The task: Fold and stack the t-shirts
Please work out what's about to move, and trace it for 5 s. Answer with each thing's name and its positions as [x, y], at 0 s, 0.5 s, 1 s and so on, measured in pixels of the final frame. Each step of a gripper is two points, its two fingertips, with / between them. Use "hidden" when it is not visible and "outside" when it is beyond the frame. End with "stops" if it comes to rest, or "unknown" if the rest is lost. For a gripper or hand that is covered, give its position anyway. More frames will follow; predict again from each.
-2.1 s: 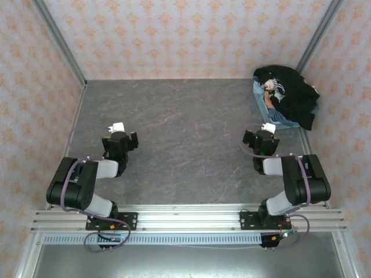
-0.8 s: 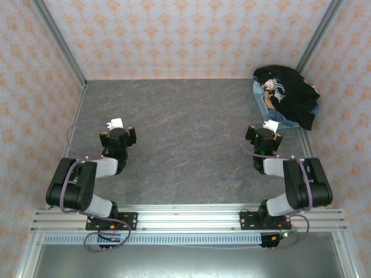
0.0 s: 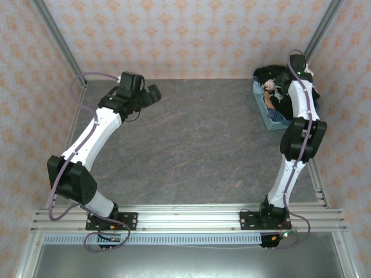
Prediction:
black t-shirt with floral print: [288, 94] [288, 93] [246, 97] [196, 124] [180, 137] [180, 137] [179, 136] [177, 134] [175, 132] stops
robot's left gripper: [135, 103]/[154, 93] [146, 101]/[161, 94] [135, 102]/[151, 94] [125, 114]/[143, 107] [153, 161]/[169, 162] [167, 138]/[184, 137] [170, 138]/[170, 138] [132, 121]/[132, 121] [104, 141]/[110, 138] [162, 133]/[173, 133] [181, 153]/[190, 156]
robot's right gripper: [282, 82]/[298, 96] [289, 86]/[289, 86] [252, 33]/[252, 33] [165, 116]/[177, 116] [224, 117]/[235, 122] [226, 133]/[237, 139] [227, 136]/[231, 138] [238, 128]/[238, 128] [237, 122]/[239, 123] [234, 123]/[243, 128] [244, 124]/[253, 131]

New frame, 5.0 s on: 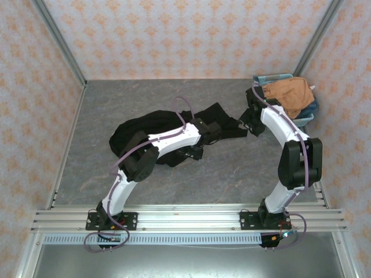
robot's left gripper: [181, 153]/[190, 156] [179, 153]/[179, 153] [140, 138]/[140, 138] [121, 148]/[121, 148] [112, 146]/[112, 146] [106, 107]/[106, 107] [85, 112]/[85, 112] [89, 124]/[89, 124] [92, 127]/[92, 127] [92, 126]/[92, 126] [94, 125]/[94, 125]
robot's right gripper: [244, 124]/[253, 131] [244, 127]/[253, 134] [235, 118]/[241, 125] [232, 116]/[235, 125] [233, 118]/[233, 119] [235, 89]/[235, 90] [228, 112]/[231, 119] [226, 109]/[229, 117] [225, 110]/[228, 117] [228, 115]/[230, 119] [231, 114]/[231, 114]

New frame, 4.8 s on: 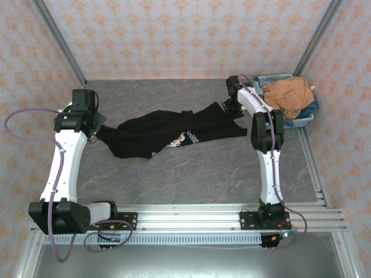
black t-shirt with floral print: [169, 131] [170, 130] [175, 124] [179, 114] [175, 114] [172, 114] [174, 119] [183, 129] stops
robot's left gripper: [93, 126]/[93, 126] [97, 122]/[97, 122] [86, 110]/[86, 110] [61, 80]/[61, 80] [92, 31]/[92, 31] [63, 41]/[63, 41] [118, 172]/[118, 172] [119, 173]/[119, 173] [111, 161]/[121, 150] [164, 116]/[176, 115] [161, 117]/[165, 117]
robot's right gripper: [230, 117]/[230, 117] [234, 99]/[234, 99] [249, 86]/[249, 86] [255, 65]/[255, 65] [248, 26]/[248, 26] [272, 16]/[272, 16] [251, 146]/[251, 146] [263, 153]/[263, 153] [260, 156]/[267, 163] [231, 128]/[242, 136] [227, 126]/[237, 132]

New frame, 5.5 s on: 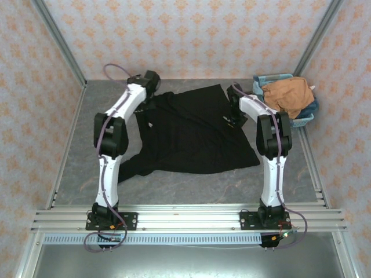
black t-shirt with floral print: [183, 131] [175, 123] [173, 121] [173, 120] [175, 121] [176, 121] [177, 121] [177, 122] [176, 122] [173, 126] [173, 126]
robot's left gripper: [140, 111]/[140, 111] [103, 105]/[103, 105] [104, 126]/[114, 121] [126, 150]/[131, 148] [143, 153]/[143, 153] [155, 166]/[166, 162] [143, 188]/[154, 184] [151, 189]/[154, 187] [141, 178]/[141, 178] [120, 175]/[120, 175] [120, 175]/[120, 175]
robot's right gripper: [232, 125]/[232, 125] [234, 117]/[234, 117] [220, 112]/[228, 115] [204, 131]/[214, 135] [214, 127]/[220, 130] [214, 125]/[222, 129] [217, 129]/[228, 133] [218, 131]/[230, 136] [233, 136]/[244, 143] [240, 138]/[251, 147] [242, 135]/[251, 142]

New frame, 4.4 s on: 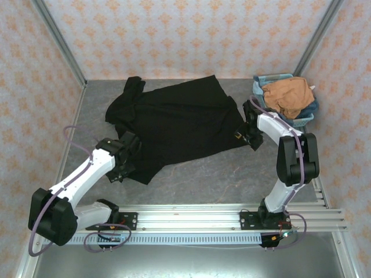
black t-shirt with floral print: [173, 126] [173, 126] [173, 124] [168, 116] [157, 111] [163, 73] [169, 35] [176, 76] [184, 118] [187, 139] [187, 141]
robot's left gripper: [120, 175]/[120, 175] [120, 175]/[120, 175] [122, 168]/[122, 168] [111, 132]/[111, 132] [57, 114]/[57, 114] [106, 58]/[106, 58] outside [118, 139]/[118, 139] [123, 172]/[123, 172] [121, 189]/[121, 189] [131, 184]/[131, 184]
robot's right gripper: [240, 138]/[251, 147] [241, 135]/[252, 144] [246, 136]/[246, 136] [246, 103]/[246, 103] [256, 107]/[256, 107] [237, 73]/[237, 73] [280, 6]/[280, 6] [254, 128]/[254, 128] [251, 159]/[251, 159] [261, 171]/[261, 171] [263, 180]/[263, 180]

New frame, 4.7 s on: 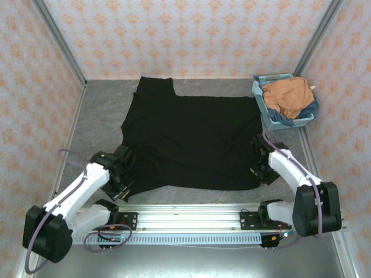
black t-shirt with floral print: [188, 141] [187, 142] [187, 142] [188, 142] [188, 142] [188, 141] [188, 139] [187, 138] [187, 136] [187, 133] [187, 130]
robot's left gripper: [124, 195]/[124, 195] [131, 182]/[131, 182] [116, 194]/[116, 194] [123, 193]/[123, 193] [124, 190]/[124, 190] [123, 190]/[123, 190] [108, 187]/[108, 187] [126, 165]/[126, 165] [132, 144]/[132, 144] [131, 133]/[131, 133] [130, 126]/[130, 126]
robot's right gripper: [262, 180]/[262, 180] [265, 180]/[265, 180] [256, 176]/[256, 176] [259, 172]/[266, 180] [264, 184]/[269, 192] [262, 185]/[262, 185] [264, 185]/[264, 185] [262, 181]/[262, 181] [261, 163]/[261, 163] [262, 160]/[262, 160] [263, 155]/[263, 155]

